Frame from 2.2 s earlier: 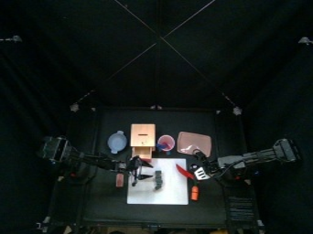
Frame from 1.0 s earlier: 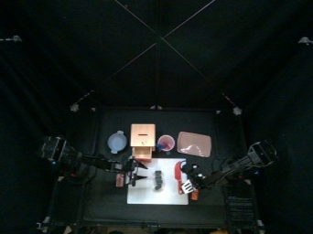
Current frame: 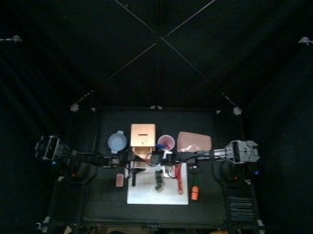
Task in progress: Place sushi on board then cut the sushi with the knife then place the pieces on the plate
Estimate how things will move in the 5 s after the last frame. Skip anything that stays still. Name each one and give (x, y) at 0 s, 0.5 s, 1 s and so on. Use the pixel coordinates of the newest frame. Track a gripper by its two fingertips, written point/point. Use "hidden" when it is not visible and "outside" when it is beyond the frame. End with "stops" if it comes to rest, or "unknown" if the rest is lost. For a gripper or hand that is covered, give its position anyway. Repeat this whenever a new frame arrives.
dark green sushi piece: (158, 174) (158, 174) (158, 174) hidden hidden hidden hidden hidden (186, 141) stops
left gripper: (146, 161)/(146, 170) (142, 158)/(142, 167) (140, 157)/(139, 165) stops
right gripper: (161, 178)/(161, 168) (159, 177)/(160, 170) (160, 174)/(161, 169) (165, 169)/(166, 163) (184, 153)/(186, 149) (185, 147)/(187, 143) (183, 149)/(186, 144) (172, 167)/(174, 160) (162, 181)/(161, 172) (161, 181)/(160, 174) (160, 181)/(159, 175)

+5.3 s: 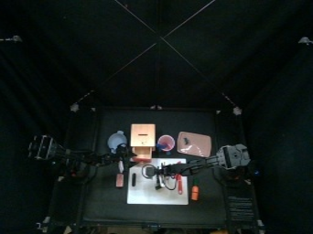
dark green sushi piece: (158, 179) (159, 178) hidden hidden hidden hidden (191, 143) stops
right gripper: (159, 181)/(158, 176) (159, 180)/(158, 175) (171, 166)/(171, 162) (183, 153)/(184, 148) (189, 145)/(192, 141) (183, 154)/(187, 147) (172, 175)/(173, 167) (166, 185)/(164, 174) (163, 185)/(161, 174) stops

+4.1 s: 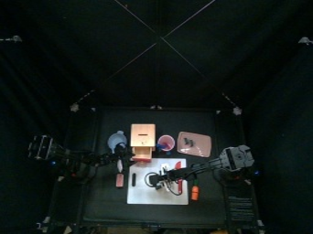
dark green sushi piece: hidden hidden hidden hidden (202, 148) (199, 146) (197, 144) stops
right gripper: (162, 184)/(161, 174) (163, 183)/(162, 175) (164, 182)/(162, 175) (189, 161)/(192, 155) (200, 150)/(203, 145) (198, 151)/(202, 144) (197, 152)/(200, 144) (186, 164)/(189, 155) (171, 182)/(171, 171) (163, 189)/(161, 177) (160, 195)/(158, 181)

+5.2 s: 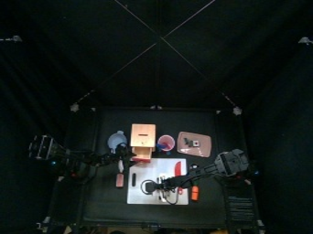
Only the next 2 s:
right gripper: (159, 194)/(158, 182) (159, 191)/(158, 185) (173, 176)/(173, 171) (187, 162)/(188, 157) (201, 148)/(203, 143)

